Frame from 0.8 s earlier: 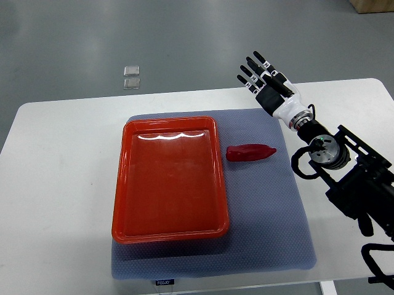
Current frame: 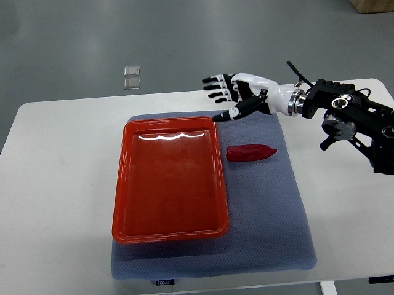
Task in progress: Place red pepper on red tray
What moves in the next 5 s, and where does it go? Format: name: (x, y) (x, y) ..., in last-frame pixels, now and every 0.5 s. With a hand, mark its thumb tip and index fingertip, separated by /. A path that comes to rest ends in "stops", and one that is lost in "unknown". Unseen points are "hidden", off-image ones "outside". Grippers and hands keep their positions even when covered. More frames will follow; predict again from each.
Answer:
red pepper: (249, 152) (249, 152) (249, 152) (249, 152) (247, 135) (207, 119) (172, 136) (172, 155) (175, 161) stops
black and white robot hand: (214, 119)/(203, 81) (241, 150)/(221, 116) (251, 164)/(230, 136) (251, 163)/(236, 143) (251, 144)/(238, 129) (213, 128)/(199, 113) (178, 145)/(164, 129) (177, 163)/(164, 147) (180, 169)/(164, 150) (160, 134)/(150, 102) (205, 61)/(215, 39)

